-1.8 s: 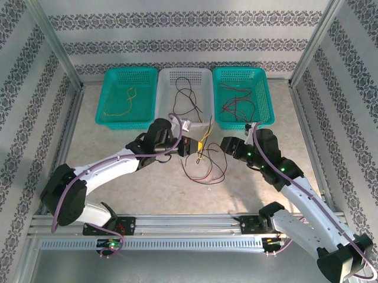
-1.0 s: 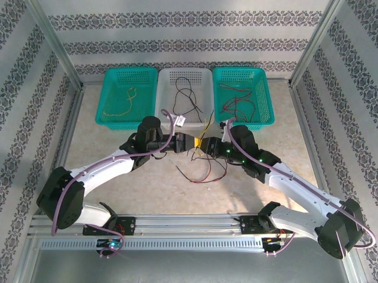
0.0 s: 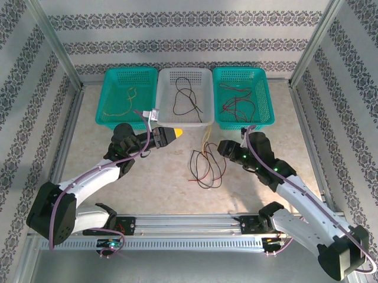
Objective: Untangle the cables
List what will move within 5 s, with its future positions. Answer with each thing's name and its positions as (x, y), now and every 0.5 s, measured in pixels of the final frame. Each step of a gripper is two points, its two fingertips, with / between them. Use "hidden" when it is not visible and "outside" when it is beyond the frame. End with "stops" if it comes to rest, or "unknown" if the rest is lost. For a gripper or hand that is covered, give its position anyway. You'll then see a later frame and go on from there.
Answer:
yellow cable: (206, 141) (208, 145) (209, 148) (210, 149) (211, 149) (214, 141) (215, 134) (210, 133) (205, 133) (200, 133) (172, 117)
black cable: (202, 167) (205, 168) (206, 169) (206, 169) (206, 169) (208, 169) stops
robot's left gripper: (182, 131)/(182, 131) (182, 135)/(182, 135) (180, 138)/(180, 138) (178, 140)/(178, 140) (178, 141)/(178, 141) (178, 141)/(178, 141) (183, 137)/(185, 136) (188, 131)/(190, 131) (192, 131)/(193, 132) (181, 132)/(181, 132) (154, 128)/(154, 128)
robot's right gripper: (219, 145)/(227, 149) (217, 144)/(227, 147) (208, 145)/(216, 146) (203, 142)/(206, 143) (205, 143)/(209, 143) (211, 139)/(211, 139) (213, 134)/(213, 134) (203, 137)/(203, 137) (197, 139)/(197, 139) (214, 132)/(214, 132) (219, 127)/(230, 128)

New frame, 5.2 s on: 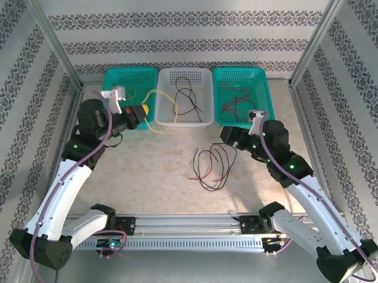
yellow cable: (160, 110) (143, 78) (124, 81) (127, 94) (131, 97) (136, 101) stops
black cable: (216, 167) (216, 167) (216, 167) (216, 167) (216, 167) (216, 167) (209, 156) (202, 145) (196, 134) (197, 137) (198, 140)
black cable: (210, 169) (210, 169) (210, 169) (210, 169) (210, 169) (210, 169) (206, 167) (201, 165) (197, 163) stops
robot's left gripper: (147, 108)/(147, 108) (117, 78)/(117, 78) (112, 75)/(112, 75) (116, 96)/(126, 86) (103, 90)/(116, 81) (152, 139)/(163, 137) (160, 142)/(171, 140) (167, 128)/(176, 130) (192, 130)/(199, 138) (205, 139)/(211, 146) (208, 146)/(208, 146)
robot's right gripper: (221, 129)/(234, 131) (221, 141)/(236, 145) (224, 142)/(239, 147) (227, 144)/(242, 148) (231, 155)/(244, 159) (230, 159)/(238, 162) (234, 155)/(234, 155) (220, 133)/(220, 133) (211, 112)/(211, 112) (213, 100)/(213, 100) (234, 95)/(234, 95)

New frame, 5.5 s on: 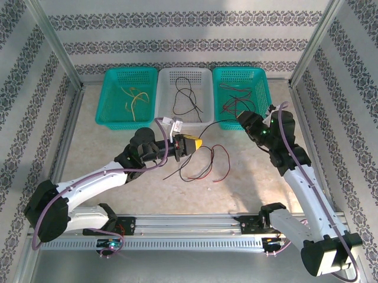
black cable: (200, 143) (187, 102) (194, 91) (190, 94) (177, 97) stops
red cable: (214, 164) (214, 164) (214, 164) (214, 164) (214, 164) (214, 164) (214, 164) (214, 164) (213, 163) (210, 159) (206, 140)
robot's left gripper: (201, 141)/(201, 141) (189, 92)/(189, 92) (186, 80)/(186, 80) (175, 92)/(175, 92) (164, 88)/(164, 88) (168, 93)/(180, 86) (151, 88)/(168, 84) (149, 139)/(159, 138) (160, 153)/(169, 152) (165, 147)/(175, 147) (180, 145)/(189, 146)
robot's right gripper: (240, 116)/(244, 122) (239, 135)/(249, 144) (239, 138)/(249, 147) (238, 140)/(248, 148) (236, 139)/(246, 147) (236, 138)/(246, 146) (218, 142)/(231, 147) (209, 158)/(218, 159) (211, 157)/(214, 157) (213, 147)/(213, 147) (208, 130)/(208, 130)

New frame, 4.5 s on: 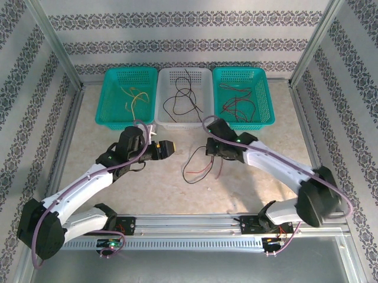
black cable: (198, 165) (198, 165) (198, 165) (198, 165) (198, 165) (198, 165) (198, 165) (199, 165) (203, 166) (203, 161) (192, 141)
red cable: (210, 159) (206, 140) (201, 135) (212, 121) (234, 105) (239, 105) stops
robot's left gripper: (165, 147)/(175, 147) (180, 145)/(189, 146) (186, 148)/(195, 150) (186, 147)/(196, 149) (175, 151)/(188, 153) (175, 157)/(185, 158) (151, 152)/(158, 151) (152, 154)/(157, 154) (154, 155)/(160, 154) (167, 145)/(175, 143) (188, 141)/(193, 145)
robot's right gripper: (213, 147)/(213, 147) (208, 130)/(208, 130) (204, 124)/(204, 124) (216, 105)/(216, 105) (240, 83)/(246, 85) (210, 138)/(221, 139) (185, 164)/(194, 164) (193, 149)/(200, 150) (197, 151)/(197, 151) (193, 148)/(193, 148) (190, 125)/(190, 125)

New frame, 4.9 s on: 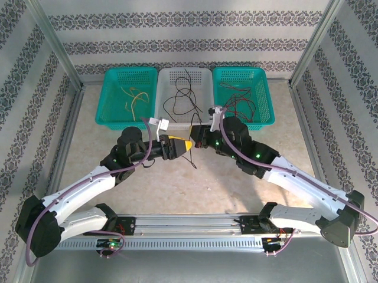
black cable: (192, 141) (191, 137) (193, 135) (192, 136) (187, 125) (184, 107) (183, 89) (185, 98) (187, 106) stops
robot's left gripper: (185, 141)/(191, 144) (190, 142)/(193, 144) (192, 142)/(192, 142) (194, 142)/(194, 142) (194, 132)/(194, 132) (186, 108)/(186, 108) (187, 81)/(187, 81) (181, 90)/(197, 92) (160, 92)/(181, 95) (107, 137)/(129, 135) (104, 134)/(125, 132)
robot's right gripper: (191, 128)/(191, 128) (188, 122)/(188, 122) (188, 125)/(188, 125) (191, 124)/(200, 125) (195, 133)/(205, 136) (189, 147)/(197, 148) (203, 146)/(212, 148) (220, 145)/(230, 148) (240, 133)/(260, 139) (254, 139)/(276, 147) (266, 137)/(287, 146)

